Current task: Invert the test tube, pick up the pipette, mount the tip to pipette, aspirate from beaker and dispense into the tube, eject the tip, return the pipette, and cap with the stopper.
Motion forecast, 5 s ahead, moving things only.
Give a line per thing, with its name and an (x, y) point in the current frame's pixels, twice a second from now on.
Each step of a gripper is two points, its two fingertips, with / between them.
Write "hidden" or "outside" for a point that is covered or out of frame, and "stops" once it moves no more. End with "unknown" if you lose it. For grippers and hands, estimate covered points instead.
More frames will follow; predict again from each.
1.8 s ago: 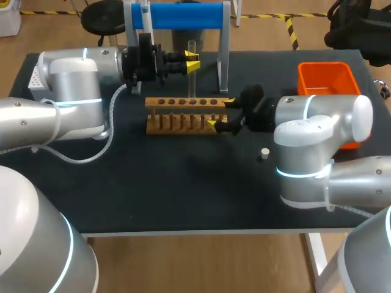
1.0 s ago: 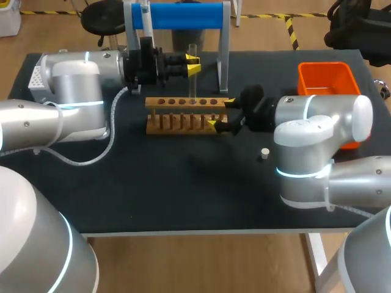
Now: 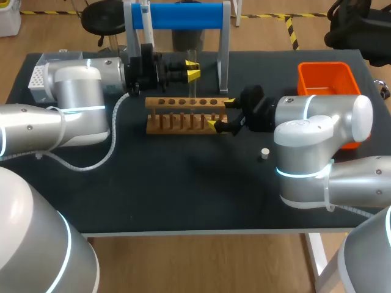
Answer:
clear glass test tube: (192, 79) (192, 81) (192, 82) (192, 85) (192, 86) (192, 88) (192, 90) (192, 92) stops
robot's left gripper: (199, 66)/(200, 71) (200, 68)/(200, 73) (199, 70)/(200, 75) (199, 73)/(200, 77) (199, 75)/(200, 79) (199, 77)/(199, 81) (200, 78)/(200, 82) (200, 80)/(200, 84) (198, 77)/(201, 90) (169, 78)/(174, 96) (126, 91)/(135, 109)

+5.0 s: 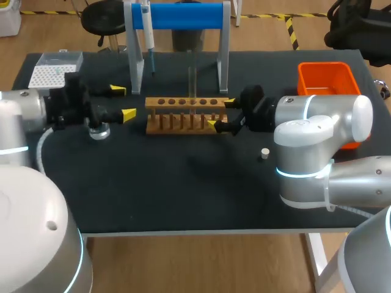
robot's left gripper: (126, 91)/(135, 109) (113, 91)/(127, 109) (50, 92)/(72, 106) (22, 95)/(49, 104) (20, 85)/(48, 92) (27, 80)/(56, 85) (34, 78)/(62, 81) (38, 75)/(66, 78) stops

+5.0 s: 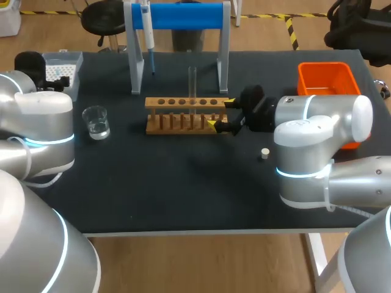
robot's left gripper: (38, 74)/(65, 78) (37, 72)/(65, 75) (38, 70)/(65, 73) (40, 69)/(66, 72) (44, 69)/(65, 72) (48, 67)/(62, 69) (50, 67)/(61, 69) (51, 67)/(62, 69) (51, 68)/(62, 70) (51, 68)/(62, 70) (57, 69)/(59, 69)

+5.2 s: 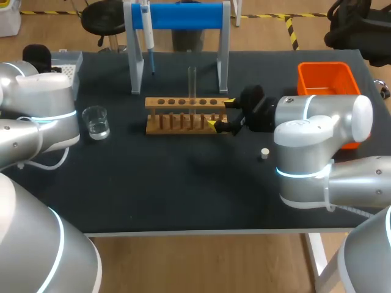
robot's left gripper: (57, 69)/(59, 69) (57, 69)/(59, 69) (56, 68)/(58, 68) (56, 67)/(58, 67) (55, 64)/(57, 65) (55, 62)/(57, 62) (54, 60)/(56, 60) (54, 58)/(56, 58) (53, 53)/(55, 54) (56, 48)/(58, 49) (70, 43)/(72, 44)

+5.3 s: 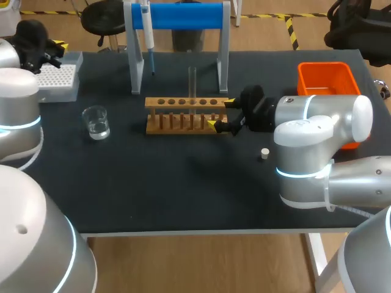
translucent blue pipette tip: (61, 56) (79, 57) (115, 63) (144, 67) (166, 70) (177, 70) stops
robot's left gripper: (64, 44)/(66, 45) (83, 47)/(85, 48) (121, 56)/(122, 58) (154, 60)/(154, 62) (173, 62)/(174, 64) (183, 59)/(184, 60) (184, 62)/(184, 64) stops
robot's right gripper: (208, 123)/(222, 105) (207, 123)/(222, 105) (208, 123)/(222, 105) (208, 123)/(222, 105) (207, 123)/(222, 105) (208, 123)/(222, 105) (208, 123)/(222, 105) (208, 123)/(222, 105) (210, 119)/(224, 101) (223, 113)/(229, 93) (232, 110)/(229, 86)

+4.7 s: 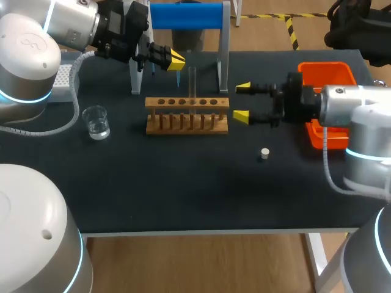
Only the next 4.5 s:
translucent blue pipette tip: (178, 72) (178, 72) (178, 72) (178, 72) (178, 72) (178, 72) (178, 72) (178, 72) (199, 80) (241, 92)
robot's left gripper: (184, 62)/(184, 64) (184, 62)/(184, 64) (184, 62)/(184, 64) (184, 62)/(184, 64) (184, 62)/(184, 64) (184, 62)/(184, 64) (184, 62)/(184, 64) (184, 61)/(184, 65) (183, 53)/(185, 73) (183, 52)/(185, 75)
robot's right gripper: (232, 113)/(234, 91) (223, 105)/(218, 82) (202, 95)/(197, 72) (185, 90)/(182, 68) (172, 87)/(170, 65) (167, 84)/(165, 65) (167, 79)/(165, 71) (167, 76)/(167, 74) (185, 83)/(185, 82) (231, 94)/(230, 93)

